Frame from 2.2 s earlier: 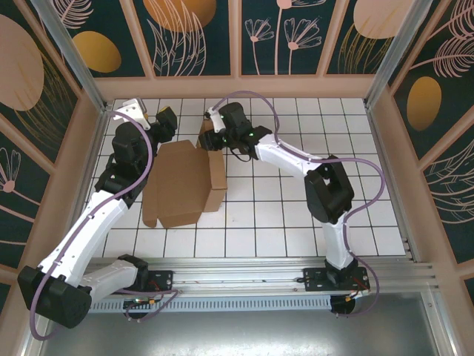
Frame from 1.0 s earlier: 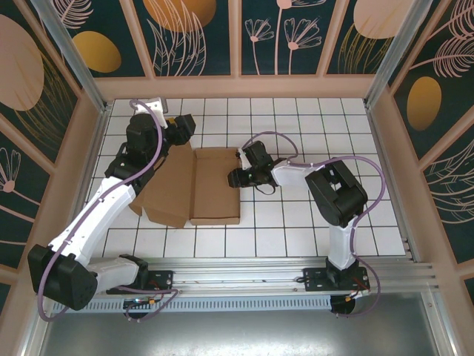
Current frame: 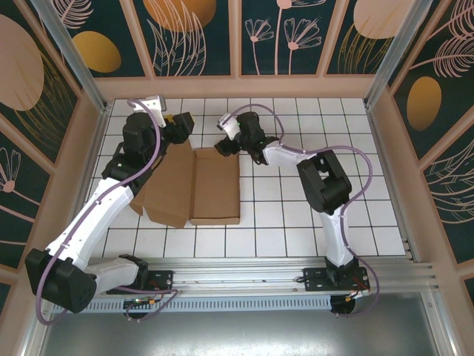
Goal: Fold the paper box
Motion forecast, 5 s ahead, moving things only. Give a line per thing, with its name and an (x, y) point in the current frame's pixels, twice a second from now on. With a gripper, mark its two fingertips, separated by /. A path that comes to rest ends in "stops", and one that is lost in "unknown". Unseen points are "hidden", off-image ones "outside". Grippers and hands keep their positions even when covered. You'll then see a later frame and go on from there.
brown cardboard box: (190, 185) (189, 184) (199, 174) (207, 174) (207, 174) (207, 174) (206, 176) (206, 176) (205, 168) (207, 165) (209, 164)
robot's right gripper: (218, 143)/(231, 130) (210, 147)/(216, 138) (234, 149)/(240, 143) (250, 159)/(261, 151) (243, 156)/(254, 146) (242, 156)/(251, 148) (243, 160)/(252, 150) (247, 167)/(252, 161) (247, 165)/(249, 163) (252, 168)/(257, 163) (255, 159)/(271, 153)

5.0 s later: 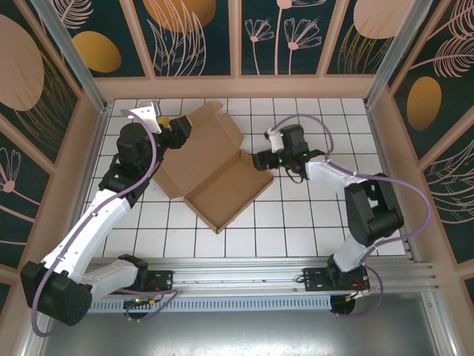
brown cardboard box: (209, 164) (209, 164) (209, 164) (213, 162) (222, 161) (227, 162) (227, 161) (226, 160) (224, 159) (223, 160) (230, 161)
robot's left gripper: (168, 118)/(185, 116) (133, 147)/(154, 137) (145, 173)/(164, 162) (163, 170)/(181, 161) (177, 147)/(195, 142) (179, 144)/(197, 141) (179, 144)/(196, 142) (179, 144)/(197, 142) (179, 143)/(197, 141) (179, 143)/(196, 140) (164, 139)/(185, 137)
robot's right gripper: (255, 160)/(271, 154) (244, 121)/(258, 118) (248, 144)/(263, 142) (253, 168)/(267, 167) (247, 189)/(261, 185) (278, 136)/(291, 134) (268, 132)/(275, 127) (264, 136)/(266, 134) (257, 131)/(257, 131) (255, 134)/(255, 134) (266, 137)/(266, 137)

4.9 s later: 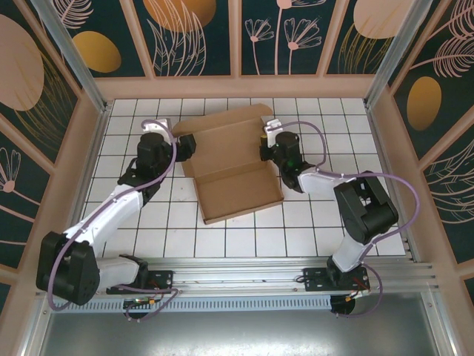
brown cardboard box: (230, 161) (230, 163) (232, 163) (226, 160) (225, 157) (227, 156) (234, 154) (244, 149) (249, 152) (248, 155) (245, 156)
robot's left gripper: (168, 138)/(189, 136) (179, 153)/(194, 155) (185, 160)/(187, 160) (180, 154)/(180, 154) (186, 152)/(186, 152) (186, 149)/(186, 149) (191, 151)/(191, 151) (205, 151)/(205, 151) (204, 154)/(206, 154) (204, 153)/(208, 154) (195, 150)/(197, 150)
robot's right gripper: (265, 136)/(265, 136) (266, 138)/(266, 138) (267, 138)/(267, 138) (260, 137)/(261, 137) (261, 136)/(261, 136) (262, 138)/(262, 138) (271, 137)/(286, 135) (292, 124)/(304, 119) (277, 143)/(288, 142) (266, 161)/(276, 163) (259, 163)/(269, 162)

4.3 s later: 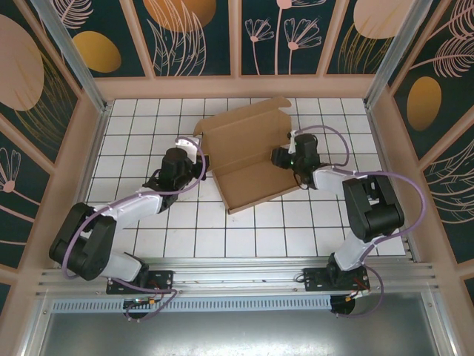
brown cardboard box: (250, 154) (247, 156) (243, 157) (242, 158) (242, 158) (241, 158) (236, 159) stops
robot's left gripper: (204, 155)/(207, 156) (196, 150)/(198, 150) (195, 150)/(197, 150) (194, 148)/(196, 148) (194, 148)/(196, 148) (193, 148)/(195, 148) (192, 147)/(194, 147) (183, 145)/(196, 146) (153, 135)/(170, 135) (166, 112)/(180, 119) (180, 115)/(186, 120)
robot's right gripper: (275, 154)/(285, 154) (255, 169)/(264, 170) (285, 133)/(296, 129) (295, 123)/(305, 115) (285, 117)/(291, 110) (283, 116)/(284, 115) (271, 118)/(271, 117) (271, 120)/(271, 120) (275, 122)/(275, 122) stops

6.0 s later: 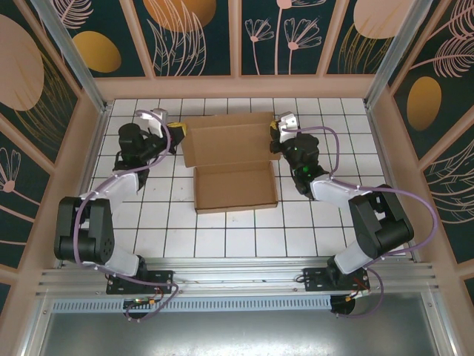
brown cardboard box: (233, 160) (235, 160) (233, 161) (220, 161) (221, 159) (222, 158) (222, 156) (222, 156) (219, 163) (215, 170) (213, 168)
robot's left gripper: (185, 125)/(185, 125) (191, 125)/(191, 125) (192, 125)/(199, 126) (195, 132)/(202, 134) (190, 139)/(194, 139) (192, 156)/(196, 156) (197, 167)/(201, 167) (195, 179)/(198, 179) (194, 182)/(197, 182) stops
robot's right gripper: (273, 123)/(274, 122) (274, 123)/(274, 123) (271, 124)/(272, 123) (266, 126)/(268, 125) (268, 128)/(284, 121) (257, 88)/(269, 86) (236, 90)/(256, 86) (226, 110)/(237, 84) (221, 122)/(225, 105) (220, 129)/(220, 129) (214, 132)/(214, 132)

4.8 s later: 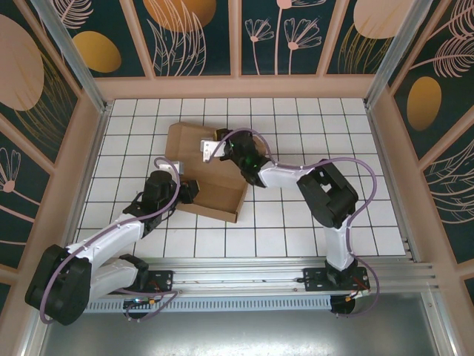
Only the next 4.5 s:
brown cardboard box: (213, 171) (212, 165) (215, 156) (220, 151) (220, 151) (220, 151) (220, 152) (226, 156) (236, 165) (238, 166)
robot's left gripper: (194, 183)/(197, 183) (192, 183)/(195, 182) (195, 183)/(198, 182) (200, 183)/(202, 182) (203, 181)/(205, 180) (203, 181)/(205, 180) (203, 180)/(205, 180) (190, 149)/(201, 150) (171, 138)/(187, 141) (183, 155)/(195, 157)
robot's right gripper: (217, 132)/(217, 132) (214, 130)/(214, 130) (211, 127)/(213, 119) (244, 89)/(260, 79) (263, 129)/(279, 128) (265, 144)/(273, 143) (264, 141)/(266, 140) (268, 136)/(268, 136) (271, 132)/(271, 132) (272, 133)/(272, 133)

